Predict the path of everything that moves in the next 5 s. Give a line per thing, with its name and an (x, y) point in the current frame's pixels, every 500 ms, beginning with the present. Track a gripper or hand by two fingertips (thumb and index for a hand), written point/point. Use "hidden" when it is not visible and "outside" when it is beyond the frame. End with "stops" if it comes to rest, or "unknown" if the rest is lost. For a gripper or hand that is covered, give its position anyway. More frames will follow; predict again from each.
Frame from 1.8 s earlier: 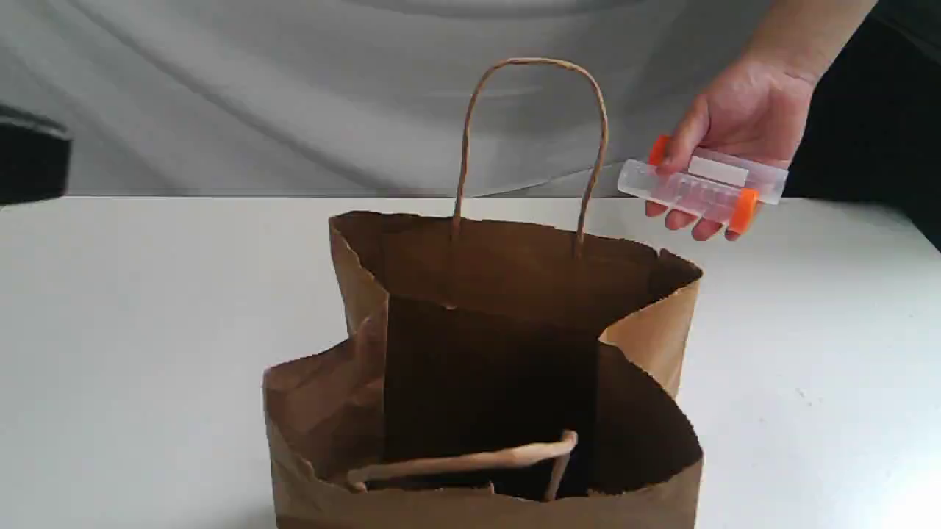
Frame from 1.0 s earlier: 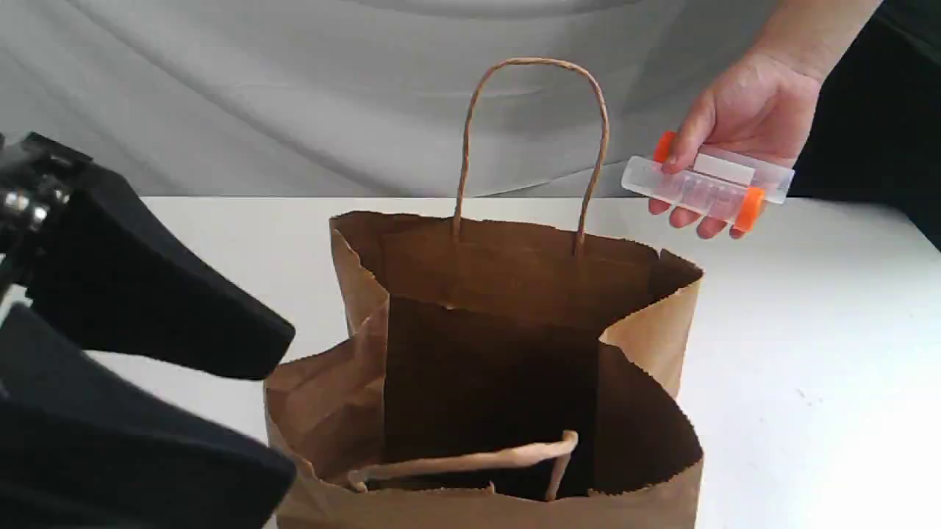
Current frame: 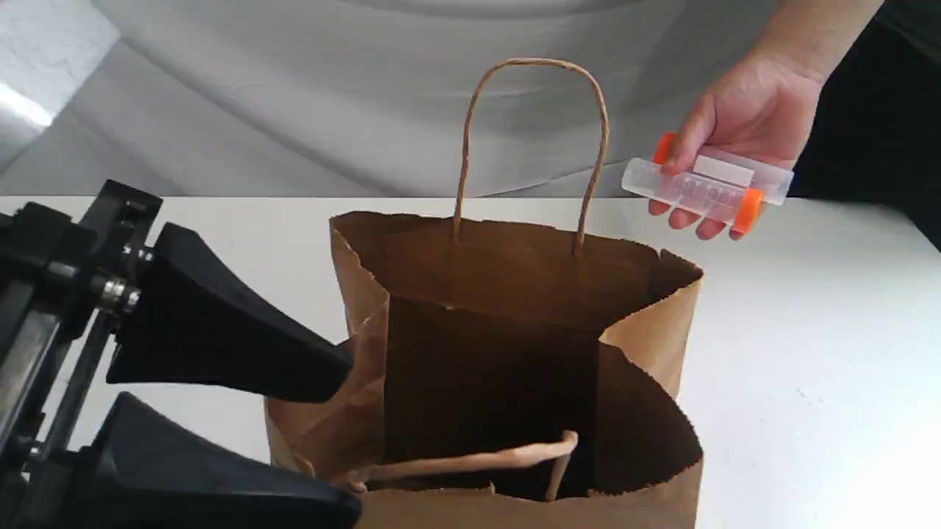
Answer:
brown paper bag: (490, 382) (491, 382) (488, 384) (484, 386) (481, 388) (478, 390) (476, 391) (473, 389) (419, 396) (393, 375) (386, 364)
clear tube with orange cap: (692, 194) (688, 191) (689, 187) (689, 183) (688, 176) (680, 164) (674, 152) (669, 145) (652, 133) (628, 105) hidden
clear tube with orange cap and white label: (723, 168) (719, 165) (720, 161) (722, 158) (720, 152) hidden (706, 125) (701, 123) (681, 111) (660, 84) hidden
left gripper: (347, 369)/(356, 508) (401, 379)/(413, 501) (411, 403)/(419, 482) (421, 426)/(425, 462) (422, 441)/(425, 468) (421, 447)/(426, 475) (421, 447)/(426, 475) (419, 449)/(424, 477) (441, 418)/(443, 451) (446, 278)/(446, 312) (443, 226)/(444, 258)
right gripper: outside outside outside outside (669, 110)/(681, 129) (623, 172)/(638, 190) (589, 246)/(610, 263) (594, 266)/(613, 285) (557, 280)/(579, 294) (570, 257)/(599, 270) (580, 251)/(609, 262)
human hand: (669, 169)/(654, 212) (666, 166)/(650, 207) (667, 161)/(651, 203) (667, 157)/(651, 199) (665, 151)/(649, 193) (659, 139)/(643, 181) (652, 128)/(637, 170) (647, 122)/(631, 164) (631, 104)/(618, 154) (601, 80)/(591, 129) outside

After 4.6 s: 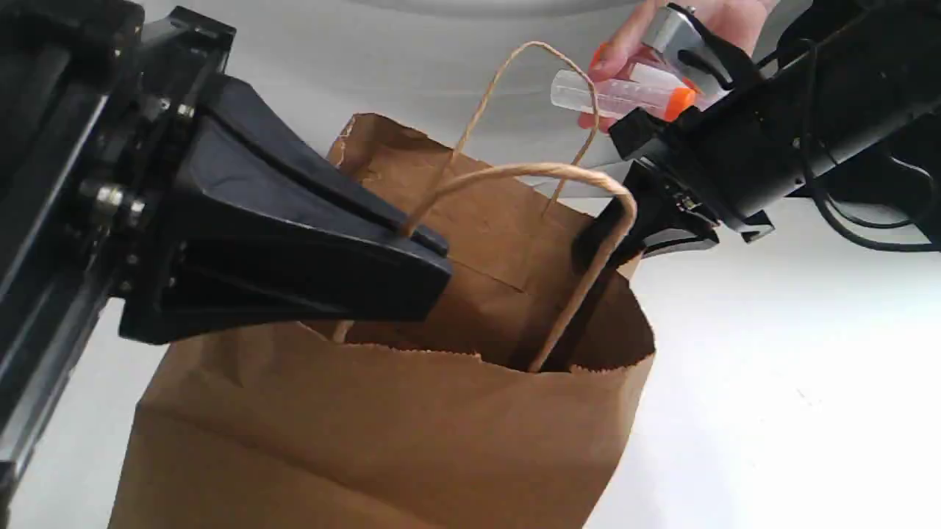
brown paper bag: (390, 369) (385, 363) (380, 357) (393, 335) (432, 288) (463, 265) (479, 282) (488, 301) stops
left gripper: (445, 245)/(445, 279) (442, 221)/(443, 252) (438, 196)/(441, 225) (426, 198)/(429, 224) (426, 193)/(429, 215) (392, 158)/(394, 178) (367, 167)/(367, 185) (369, 180)/(369, 197) (376, 188)/(376, 207) (382, 196)/(383, 217) (364, 187)/(373, 217)
right gripper: (576, 250)/(606, 263) (581, 251)/(609, 262) (585, 252)/(613, 261) (590, 223)/(617, 231) (604, 155)/(630, 167) (622, 126)/(648, 139) (635, 144)/(660, 155) (642, 169)/(665, 178) (635, 184)/(668, 195) (621, 181)/(674, 205) (622, 162)/(684, 190)
human hand: (594, 75)/(585, 123) outside outside outside outside (616, 71)/(632, 91) (643, 72)/(655, 100) outside outside outside outside

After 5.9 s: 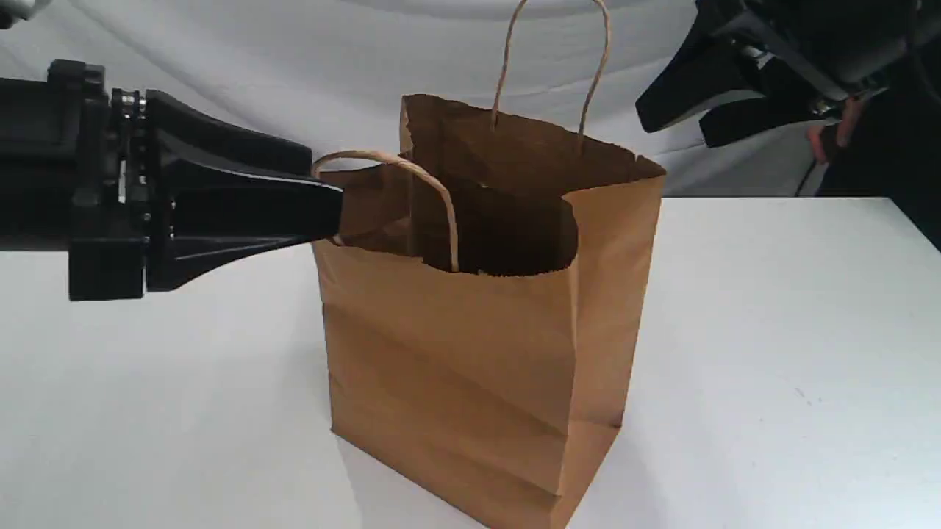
left gripper: (310, 159)/(341, 210) (228, 176)/(249, 215) (165, 188)/(171, 215) outside outside outside outside outside outside outside outside
right gripper: (641, 116)/(704, 134) (685, 53)/(744, 73) (723, 0)/(776, 23) outside outside outside outside outside outside outside outside

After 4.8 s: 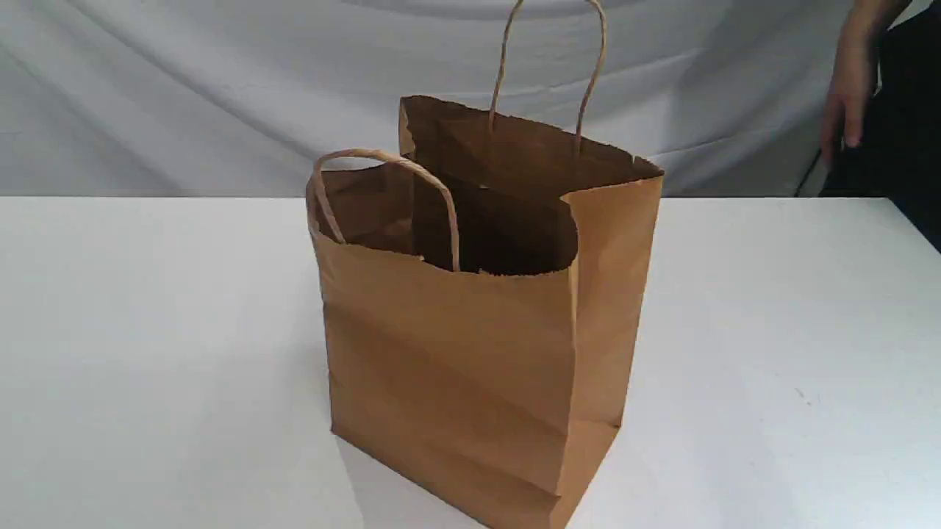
human hand: (853, 144)/(828, 168) (857, 145)/(829, 165) (860, 144)/(832, 165) (862, 141)/(836, 163) (861, 134)/(833, 156) (857, 125)/(824, 150) (856, 123)/(823, 145) (863, 135)/(834, 159) (831, 109)/(807, 125) stops

